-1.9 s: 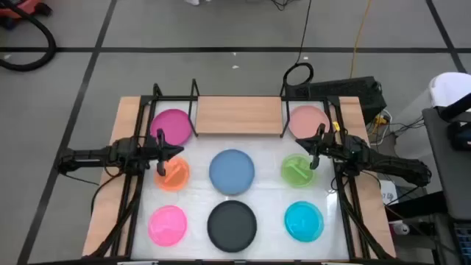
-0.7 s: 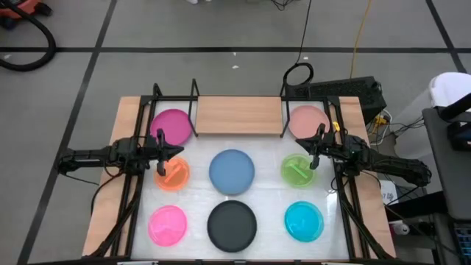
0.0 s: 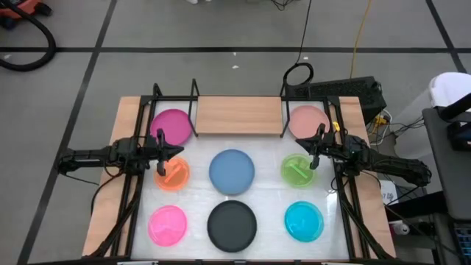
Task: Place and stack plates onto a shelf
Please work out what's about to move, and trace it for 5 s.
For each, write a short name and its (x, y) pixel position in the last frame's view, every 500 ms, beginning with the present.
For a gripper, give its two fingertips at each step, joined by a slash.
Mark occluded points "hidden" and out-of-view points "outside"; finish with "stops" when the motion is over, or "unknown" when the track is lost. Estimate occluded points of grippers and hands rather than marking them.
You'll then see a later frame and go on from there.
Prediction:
robot's right gripper: (295, 142)/(295, 142) (295, 142)/(295, 142) (295, 142)/(295, 142) (295, 142)/(295, 142) (295, 142)/(295, 142) (295, 142)/(295, 142) (295, 142)/(295, 142) (298, 138)/(298, 137) (300, 127)/(300, 127) (293, 123)/(293, 123) (302, 118)/(306, 111)

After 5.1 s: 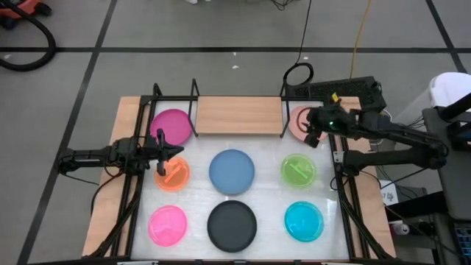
light pink plate: (309, 123) (309, 123) (309, 123) (309, 123) (311, 119) (314, 108) (307, 81) (269, 89) (258, 100) (257, 108) (259, 112)
robot's right gripper: (303, 123)/(307, 115) (298, 136)/(302, 129) (295, 138)/(300, 132) (297, 138)/(301, 132) (301, 139)/(304, 135) (303, 127)/(303, 127) (303, 98)/(303, 98) (265, 109)/(265, 109) (256, 130)/(256, 130) stops

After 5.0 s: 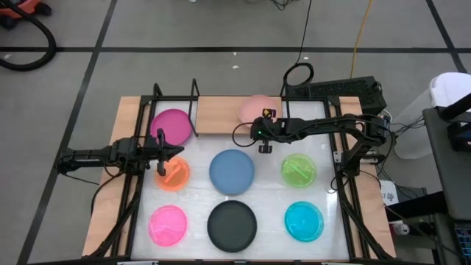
robot's left gripper: (184, 149)/(184, 149) (184, 149)/(184, 149) (184, 149)/(184, 149) (184, 149)/(184, 149) (183, 146)/(183, 147) (175, 134)/(175, 134) (182, 125)/(182, 125) (182, 137)/(182, 137) (180, 141)/(180, 141) stops
robot's right gripper: (259, 130)/(259, 128) (257, 133)/(258, 129) (263, 138)/(264, 133) (273, 150)/(273, 145) (278, 136)/(279, 131) (277, 137)/(279, 132) (277, 137)/(279, 132) (273, 140)/(274, 135) (268, 144)/(269, 139) stops

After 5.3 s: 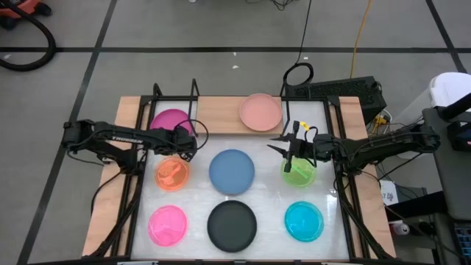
magenta plate: (171, 127) (171, 127) (170, 126) (170, 125) (162, 127) (165, 97) (192, 76) (244, 82) (258, 102) (259, 109) (259, 110)
robot's left gripper: (178, 141)/(182, 144) (177, 145)/(181, 148) (183, 147)/(187, 150) (176, 141)/(179, 144) (175, 145)/(176, 145) (165, 121)/(166, 121) (208, 91)/(208, 91) (253, 106)/(254, 106) (257, 120)/(257, 121) (257, 122)/(258, 127) (252, 112)/(255, 121)
robot's right gripper: (268, 144)/(269, 139) (268, 144)/(269, 139) (268, 144)/(269, 139) (268, 144)/(269, 139) (268, 144)/(269, 140) (268, 144)/(269, 140) (285, 127)/(287, 123) (301, 126)/(303, 121) (300, 126)/(303, 121) (300, 126)/(303, 121) (296, 128)/(299, 123)

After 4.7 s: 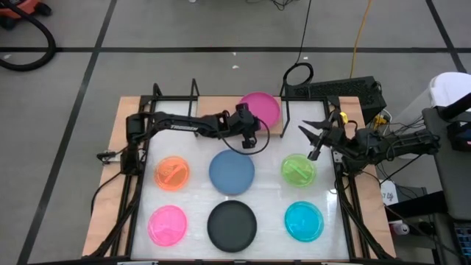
steel blue plate: (232, 172) (232, 172) (232, 172) (232, 172) (232, 172) (232, 172) (243, 158) (250, 131) (254, 110) (256, 103) (257, 103)
robot's left gripper: (256, 119)/(258, 127) (245, 114)/(249, 124) (232, 133)/(236, 142) (223, 140)/(227, 148) (222, 133)/(226, 140) (221, 131)/(226, 138) (221, 131)/(226, 138) (220, 128)/(224, 135) (220, 124)/(225, 130) stops
robot's right gripper: (300, 126)/(302, 122) (289, 133)/(291, 129) (265, 163)/(265, 156) (255, 176)/(253, 167) (253, 187)/(250, 179) (252, 183)/(249, 176) (250, 178)/(250, 178) (251, 167)/(251, 167) (253, 128)/(253, 128) (254, 125)/(254, 125) (255, 123)/(255, 122)

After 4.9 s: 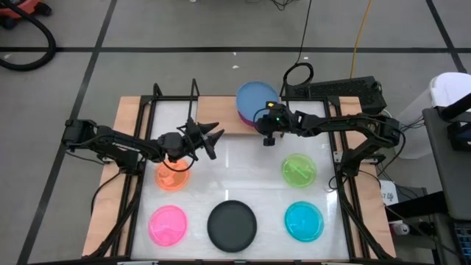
black plate: (232, 226) (232, 226) (232, 226) (232, 226) (232, 226) (232, 225) (238, 202) (246, 173) (256, 125) (258, 105) (259, 104)
robot's left gripper: (219, 123)/(225, 130) (220, 124)/(225, 131) (221, 128)/(225, 134) (227, 163)/(229, 171) (223, 191)/(225, 198) (221, 197)/(223, 205) (223, 198)/(224, 199) (233, 153)/(234, 154) (241, 105)/(241, 105) (238, 91)/(239, 92) (241, 93)/(242, 94)
robot's right gripper: (255, 122)/(255, 122) (255, 123)/(256, 120) (253, 131)/(253, 125) (266, 137)/(267, 131) (270, 150)/(270, 144) (269, 150)/(270, 144) (269, 150)/(269, 144) (279, 150)/(279, 144) (285, 153)/(285, 146) stops

